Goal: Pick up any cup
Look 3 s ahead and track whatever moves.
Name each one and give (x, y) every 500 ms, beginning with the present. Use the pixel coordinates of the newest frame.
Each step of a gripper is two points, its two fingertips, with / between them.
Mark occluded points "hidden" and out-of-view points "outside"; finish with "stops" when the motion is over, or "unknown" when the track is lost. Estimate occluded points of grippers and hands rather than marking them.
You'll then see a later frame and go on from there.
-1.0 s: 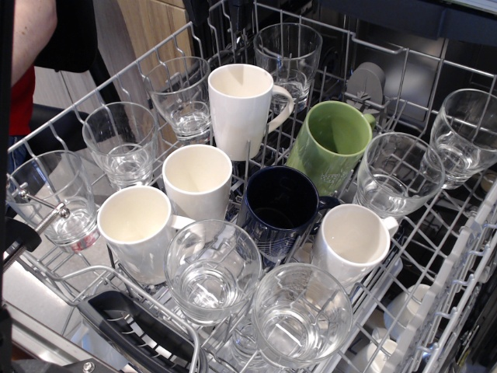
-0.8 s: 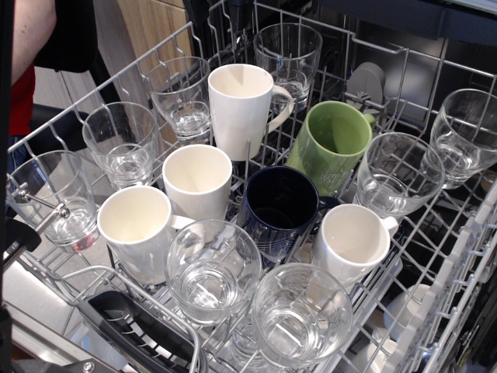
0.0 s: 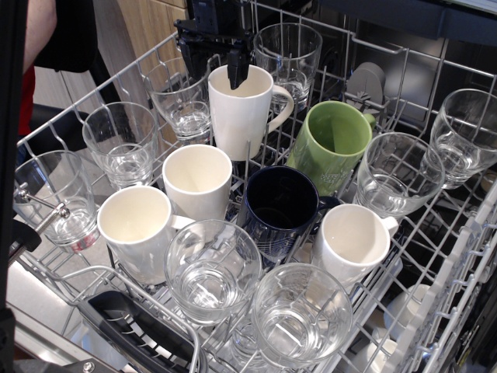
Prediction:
tall white mug with large handle: (244, 111) (244, 111) (244, 111) (243, 112) (243, 108) (244, 94) (245, 79)
black robot gripper: (194, 78)/(234, 88) (194, 75)/(234, 84) (195, 85)/(236, 93) (201, 103)/(237, 110) (206, 91)/(227, 94) (205, 79)/(224, 79) (205, 66)/(221, 64)

